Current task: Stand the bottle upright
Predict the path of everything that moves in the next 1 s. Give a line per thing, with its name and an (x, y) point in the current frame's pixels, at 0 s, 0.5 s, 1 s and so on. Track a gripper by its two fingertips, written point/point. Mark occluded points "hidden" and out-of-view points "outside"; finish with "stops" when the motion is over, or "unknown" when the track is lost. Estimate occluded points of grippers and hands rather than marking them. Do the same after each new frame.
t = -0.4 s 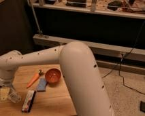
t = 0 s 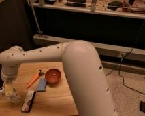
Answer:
robot's right gripper: (6, 96)/(3, 79) (13, 91)/(10, 75) (18, 91)/(14, 75)

